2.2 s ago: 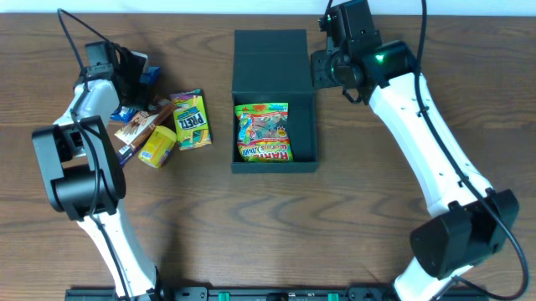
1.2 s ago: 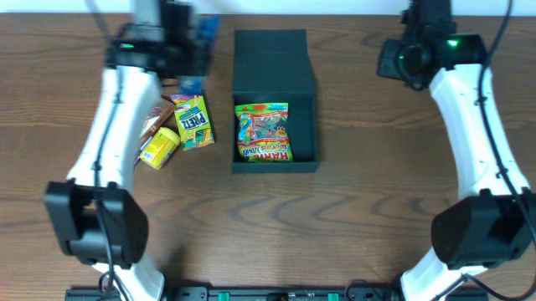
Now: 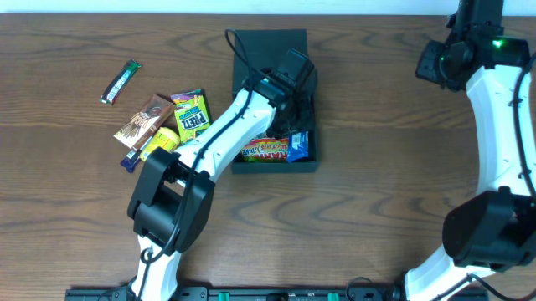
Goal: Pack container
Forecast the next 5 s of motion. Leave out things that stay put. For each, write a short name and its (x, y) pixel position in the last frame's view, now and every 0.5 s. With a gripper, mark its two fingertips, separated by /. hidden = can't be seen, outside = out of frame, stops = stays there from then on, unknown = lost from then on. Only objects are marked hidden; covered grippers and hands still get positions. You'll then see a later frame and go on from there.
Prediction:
brown Pocky box: (145, 121) (145, 121) (145, 121) (145, 121) (145, 121) (145, 121) (143, 122) (140, 121) (137, 119) (124, 90) (209, 97)
robot's left gripper: (300, 130)/(315, 126) (302, 131)/(330, 123) (276, 87)/(298, 85) (101, 37)/(139, 35) (113, 60)/(148, 64) (136, 93)/(169, 104) (144, 98)/(174, 109) (145, 101)/(173, 111) (146, 101)/(168, 108) (126, 70)/(151, 73) (217, 60)/(241, 69)
robot's right gripper: (423, 67)/(440, 73) (423, 69)/(439, 75) (422, 71)/(438, 77) (414, 70)/(433, 76) (408, 67)/(428, 73) (405, 67)/(428, 74) (404, 69)/(428, 75) (403, 68)/(427, 75) (401, 68)/(424, 75) (399, 68)/(423, 75) (446, 70)/(472, 82)

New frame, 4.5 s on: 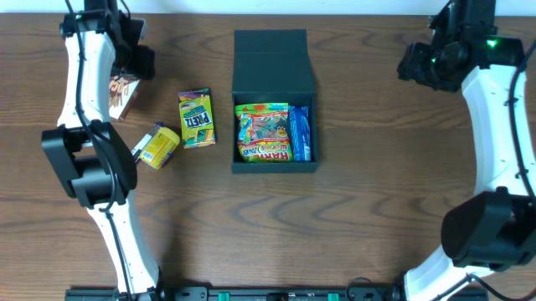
brown Pocky box: (124, 90) (209, 97) (265, 108) (269, 123) (263, 130) stops
robot's left gripper: (126, 70)/(151, 73) (217, 60)/(241, 69) (284, 85)/(307, 100) (279, 99)/(304, 106) (266, 104)/(291, 104) (251, 100)/(283, 96) (268, 100)/(268, 100) (261, 117)/(262, 117) (261, 117)/(262, 117) (281, 100)/(282, 100) (288, 124)/(289, 124)
robot's right gripper: (399, 68)/(423, 75) (446, 70)/(472, 82) (460, 68)/(487, 81) (457, 74)/(485, 87) (457, 75)/(484, 89) (456, 76)/(484, 90) (455, 76)/(482, 90) (454, 80)/(481, 93) stops

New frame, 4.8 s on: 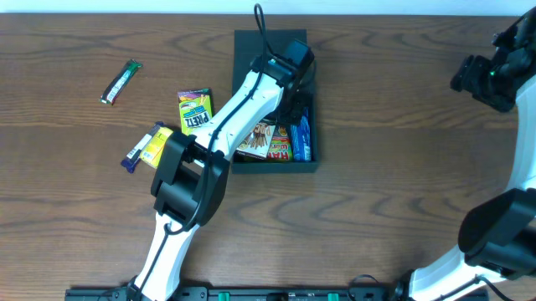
blue cookie packet: (300, 134) (300, 134) (300, 134) (296, 133) (286, 132) (276, 131) (272, 131) stops
brown Pocky box: (260, 131) (260, 131) (260, 131) (255, 130) (241, 127) (226, 124) (222, 123) stops
dark box with hinged lid: (274, 102) (274, 102) (274, 102) (270, 102) (259, 101) (249, 100) (245, 100) stops
colourful Haribo bag: (264, 132) (264, 132) (264, 132) (260, 132) (250, 131) (240, 130) (236, 130) stops
robot's left gripper: (288, 121)/(289, 122) (284, 120)/(284, 120) (288, 119)/(289, 119) (280, 123)/(281, 124) (266, 115)/(267, 116) (249, 114)/(250, 114) (240, 112)/(241, 112) stops
robot's right gripper: (453, 81)/(480, 95) (453, 81)/(480, 95) (453, 81)/(480, 95) (453, 81)/(481, 95) (450, 81)/(471, 91) (385, 87)/(407, 93) (349, 103)/(371, 106) (293, 130)/(311, 128) (282, 138)/(299, 136) (283, 141)/(299, 139) (281, 148)/(297, 146)

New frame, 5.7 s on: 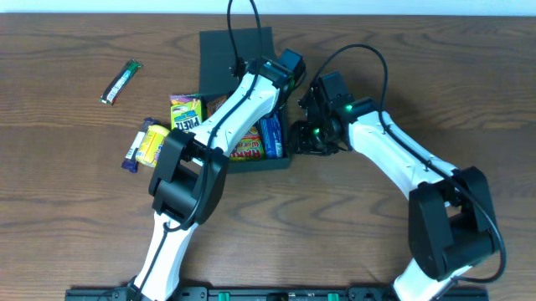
blue cookie packet: (271, 131) (276, 134) (279, 130) (278, 126) (279, 125) (280, 123) (296, 124) (304, 127) stops
brown Pocky box: (220, 125) (226, 145) (238, 146) (243, 143) (244, 139) (246, 128) (258, 121) (265, 120) stops
green Pretz box: (188, 123) (188, 135) stops
dark box with hinged lid: (243, 101) (238, 112) (237, 115) (236, 115) (240, 111) (251, 102) (271, 95) (279, 94) stops
colourful Haribo bag: (235, 131) (245, 145) (250, 145) (250, 143) (249, 139) (248, 131) (260, 125) (267, 124) stops
robot's left gripper: (238, 112)/(239, 112) (238, 112)/(239, 112) (238, 110)/(239, 110) (195, 81)/(196, 81) (202, 116)/(202, 115) (203, 114)/(204, 114) (204, 110)/(205, 109) (206, 104)/(207, 103) (205, 99)/(206, 99) (157, 95)/(158, 95) (158, 95)/(159, 95)
robot's right gripper: (288, 149)/(303, 151) (298, 148)/(313, 150) (302, 141)/(319, 144) (294, 115)/(315, 115) (288, 112)/(305, 109) (293, 118)/(293, 118) (310, 124)/(310, 124) (313, 127)/(324, 128) (289, 81)/(318, 82) (254, 120)/(285, 119) (249, 130)/(283, 130)

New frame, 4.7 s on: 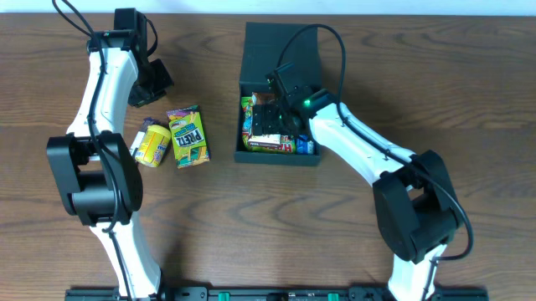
brown Pocky box: (265, 120) (265, 120) (260, 118) (255, 117) stops
robot's right gripper: (253, 125)/(286, 125) (250, 132)/(280, 131) (250, 125)/(276, 124) (239, 130)/(267, 127) (235, 131)/(264, 129) (230, 128)/(264, 125) (234, 117)/(265, 112) (255, 102)/(255, 102) (252, 104)/(252, 104) (249, 105)/(249, 105) (244, 101)/(244, 101)

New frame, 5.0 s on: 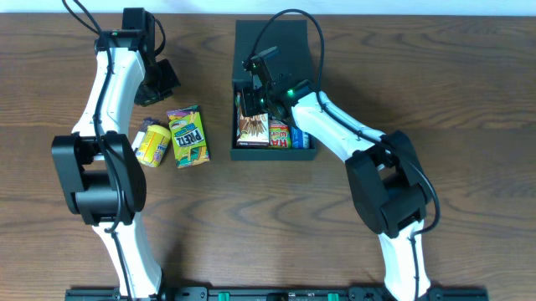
robot's left gripper: (164, 95)/(165, 94) (164, 95)/(165, 94) (164, 95)/(165, 94) (164, 95)/(166, 94) (169, 96)/(170, 95) (176, 117)/(182, 115) (187, 134)/(195, 133) (176, 143)/(210, 133) (176, 150)/(211, 143) stops
robot's right gripper: (244, 101)/(244, 101) (246, 101)/(246, 101) (245, 100)/(245, 100) (248, 75)/(248, 75) (346, 69)/(346, 69) stops

